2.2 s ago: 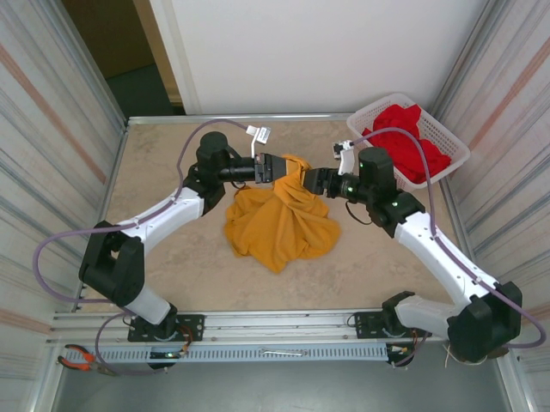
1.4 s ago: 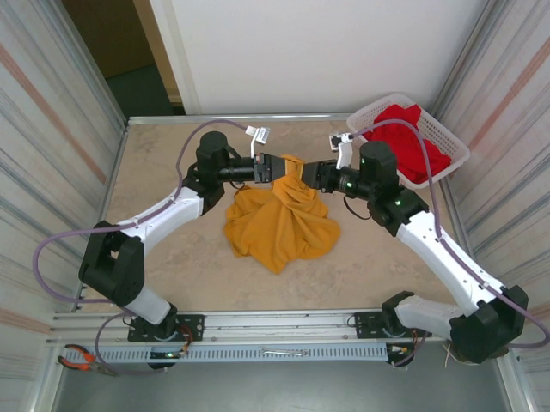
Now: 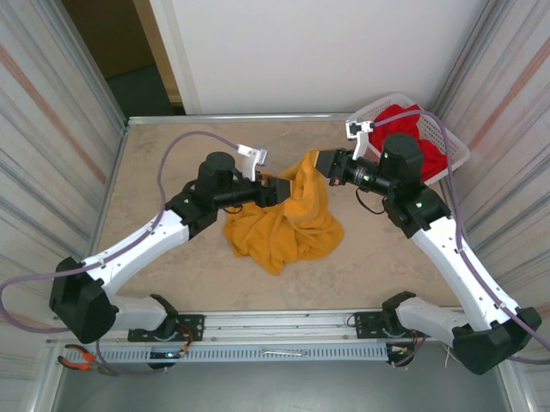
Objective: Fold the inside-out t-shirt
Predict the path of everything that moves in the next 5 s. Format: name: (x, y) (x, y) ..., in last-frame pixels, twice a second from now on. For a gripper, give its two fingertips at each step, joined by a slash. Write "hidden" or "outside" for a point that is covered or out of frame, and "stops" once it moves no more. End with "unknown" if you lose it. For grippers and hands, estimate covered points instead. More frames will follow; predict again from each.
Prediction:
orange t-shirt: (287, 215) (287, 213) (286, 206) (283, 208) (279, 211) (275, 214) (275, 212) (275, 211) (282, 209) (306, 205) (298, 224)
robot's left gripper: (282, 180)/(294, 186) (284, 175)/(284, 175) (266, 153)/(266, 153) (262, 64)/(262, 64) (226, 130)/(226, 130) (220, 157)/(233, 151) (281, 244)/(296, 252) (295, 248)/(308, 256) (296, 211)/(296, 211) (264, 179)/(264, 179) (252, 200)/(252, 200)
robot's right gripper: (312, 154)/(313, 153) (332, 145)/(332, 145) (342, 148)/(342, 148) (410, 44)/(410, 44) (323, 101)/(323, 101) (314, 221)/(331, 223) (326, 239)/(342, 243) (323, 238)/(333, 241) (334, 208)/(334, 208) (342, 183)/(346, 185) (310, 224)/(332, 228)

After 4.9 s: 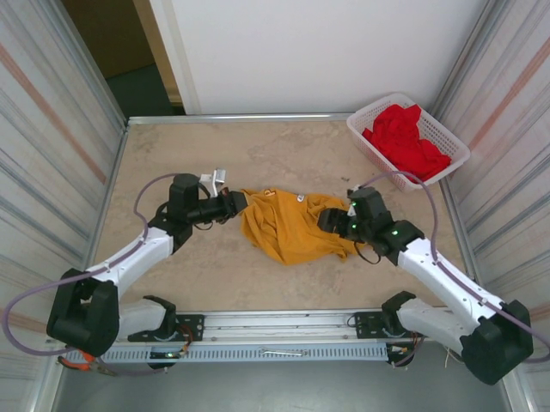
orange t-shirt: (298, 225) (295, 221) (293, 221) (288, 221) (292, 218) (296, 215) stops
robot's left gripper: (252, 202)/(253, 201) (253, 188)/(254, 188) (242, 181)/(242, 181) (248, 198)/(248, 197) (249, 191)/(261, 191) (293, 215)/(293, 215) (298, 237)/(300, 237) (282, 197)/(291, 201) (299, 201)/(308, 206) (305, 205)/(306, 205) (294, 182)/(294, 182)
robot's right gripper: (321, 219)/(339, 224) (276, 216)/(300, 216) (300, 214)/(301, 214) (296, 207)/(297, 207) (302, 201)/(303, 201) (307, 197)/(307, 197) (310, 190)/(310, 191) (310, 192)/(311, 192) (310, 192)/(311, 192) (311, 193)/(312, 194) (312, 206)/(321, 209)

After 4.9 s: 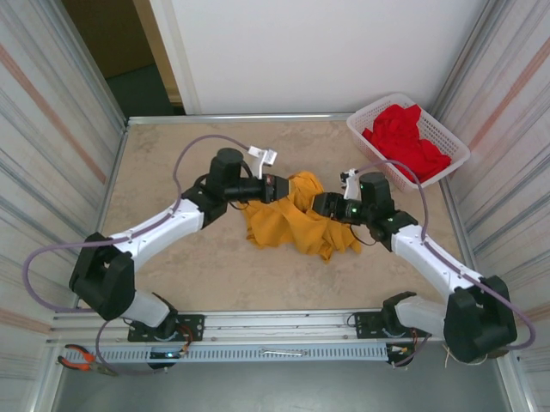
robot's left gripper: (295, 187)/(295, 187) (294, 182)/(294, 182) (293, 180)/(294, 180) (278, 174)/(278, 174) (262, 179)/(270, 179) (275, 194)/(293, 202) (282, 185)/(283, 186) (286, 186)/(287, 186) (285, 184)/(285, 184) (285, 185)/(285, 185) (268, 170)/(272, 169)
robot's right gripper: (311, 202)/(320, 205) (325, 195)/(337, 198) (300, 191)/(313, 190) (313, 187)/(314, 187) (314, 185)/(314, 185) (313, 184)/(314, 184) (316, 182)/(317, 182) (313, 170)/(320, 174) (310, 182)/(322, 181) (299, 177)/(305, 176) (314, 157)/(314, 157)

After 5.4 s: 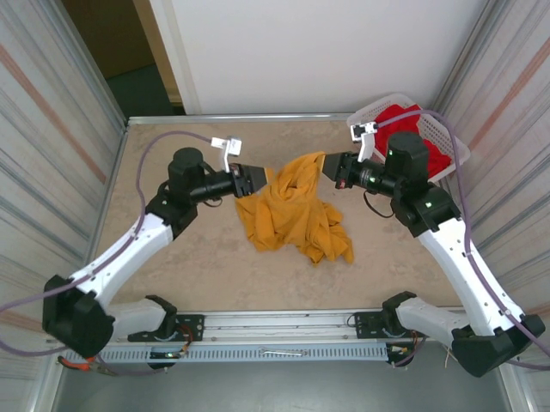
robot's left gripper: (266, 171)/(273, 173) (286, 183)/(297, 188) (294, 181)/(295, 181) (288, 168)/(288, 168) (282, 167)/(282, 167) (282, 166)/(282, 166) (281, 166)/(281, 166) (282, 166)/(282, 166) (277, 170)/(282, 171) (298, 191)/(309, 196) (312, 189)/(323, 194)
robot's right gripper: (319, 158)/(319, 158) (317, 163)/(318, 163) (328, 161)/(329, 161) (326, 178)/(326, 178) (323, 155)/(330, 156) (301, 172)/(312, 172) (292, 172)/(300, 172) (312, 151)/(312, 151) (322, 143)/(322, 143) (317, 149)/(318, 149) (310, 153)/(310, 153)

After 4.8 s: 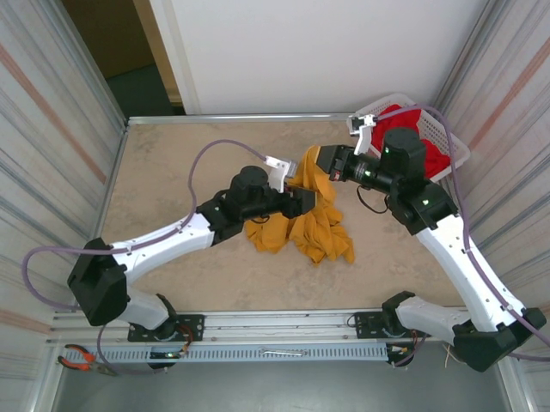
orange t-shirt: (300, 212) (299, 213) (298, 215) (297, 216) (298, 216) (302, 210) (307, 204) (313, 198) (312, 168) (270, 136) (234, 185)
robot's left gripper: (307, 191)/(318, 196) (320, 189)/(320, 189) (309, 190)/(309, 191) (305, 191)/(305, 192) (302, 190)/(302, 190) (292, 183)/(296, 188) (264, 200)/(275, 204) (281, 216)/(294, 221) (286, 181)/(286, 181) (197, 56)/(197, 56) (241, 76)/(249, 74)
robot's right gripper: (313, 151)/(314, 151) (313, 154)/(313, 154) (338, 150)/(340, 151) (328, 168)/(342, 170) (328, 171)/(328, 171) (339, 163)/(339, 163) (342, 133)/(342, 133) (342, 128)/(342, 128) (366, 87)/(366, 87) (352, 66)/(352, 66) (341, 149)/(341, 149)

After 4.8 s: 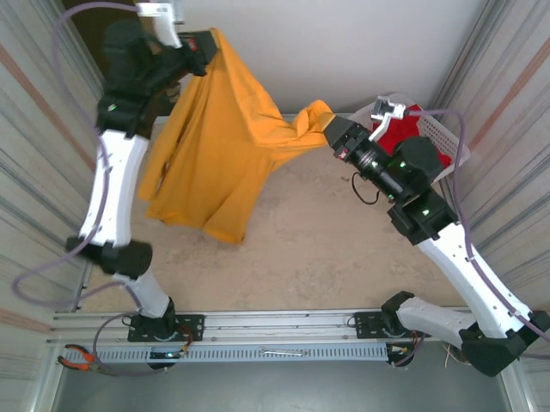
orange t-shirt: (219, 148) (249, 214) (257, 221) (262, 218) (278, 207) (298, 185) (304, 179) (306, 177) (305, 164) (302, 135) (298, 107)
robot's left gripper: (216, 35)/(217, 35) (240, 143)/(252, 140) (207, 239)/(223, 232) (189, 259)/(207, 248) (222, 209)/(223, 209) (216, 185)/(230, 180) (230, 226)/(242, 218) (236, 222)/(236, 222) (193, 133)/(193, 133) (193, 108)/(193, 108) (182, 92)/(183, 91)
robot's right gripper: (325, 116)/(325, 116) (373, 182)/(384, 198) (334, 202)/(354, 210) (337, 217)/(340, 218) (377, 185)/(378, 186) (379, 213)/(379, 213) (376, 211)/(376, 211) (377, 206)/(377, 206) (410, 153)/(410, 153) (403, 159)/(403, 159) (403, 127)/(403, 127)

